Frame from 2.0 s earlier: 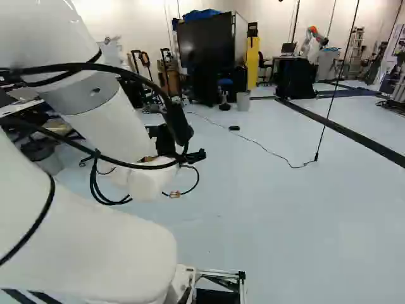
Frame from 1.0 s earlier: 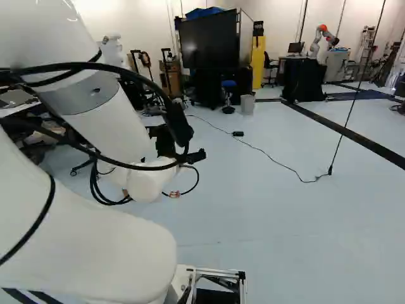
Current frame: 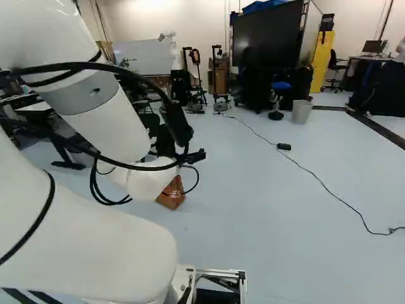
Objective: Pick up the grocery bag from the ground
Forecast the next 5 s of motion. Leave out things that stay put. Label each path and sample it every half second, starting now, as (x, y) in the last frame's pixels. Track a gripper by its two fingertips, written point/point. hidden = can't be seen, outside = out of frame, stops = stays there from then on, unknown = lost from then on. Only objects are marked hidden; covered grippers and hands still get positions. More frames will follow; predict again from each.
brown paper grocery bag: (170, 191) (182, 194) (193, 201) (202, 209) (202, 222) stops
black two-finger gripper: (156, 148)/(202, 151) (156, 148)/(202, 151) (156, 148)/(202, 151) (156, 148)/(202, 151) (159, 146)/(204, 149) (165, 146)/(207, 149) (170, 152)/(208, 154) (173, 166)/(208, 168) (175, 174)/(206, 176) (178, 181)/(207, 183) (182, 186)/(207, 187)

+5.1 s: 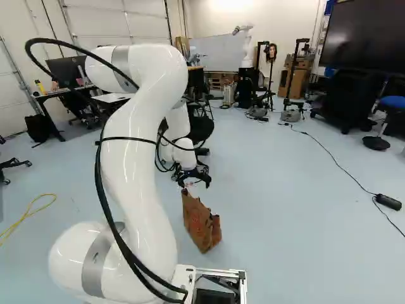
black two-finger gripper: (182, 187)/(208, 187) (183, 190)/(208, 190) (185, 192)/(209, 192) (186, 195)/(209, 195) (187, 199)/(209, 198) (188, 206)/(208, 199) (190, 212)/(206, 201) (191, 216)/(206, 204) (192, 218)/(206, 208) (198, 215)/(202, 211) (199, 211)/(201, 209)

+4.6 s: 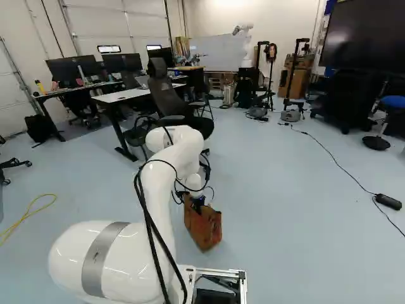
brown paper grocery bag: (202, 222) (203, 218) (204, 214) (204, 212) (204, 210) (204, 208) (204, 204) (203, 202) stops
black two-finger gripper: (199, 214)/(201, 212) (199, 211)/(201, 209) (199, 207)/(202, 205) (199, 204)/(202, 202) (199, 200)/(202, 199) (199, 197)/(201, 195) (198, 193)/(201, 191) (198, 190)/(200, 189) (197, 188)/(200, 186) stops

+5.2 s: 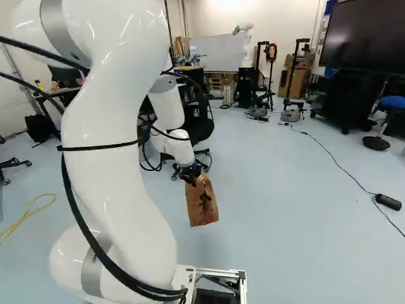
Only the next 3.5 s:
brown paper grocery bag: (202, 199) (201, 197) (201, 188) (200, 179) (198, 168) (195, 159) (192, 152) (190, 148)
black two-finger gripper: (195, 187)/(197, 185) (194, 185)/(197, 183) (195, 179)/(198, 178) (195, 173)/(198, 171) (193, 163)/(195, 162) (188, 154)/(191, 154) (183, 150)/(186, 150) (180, 149)/(182, 149)

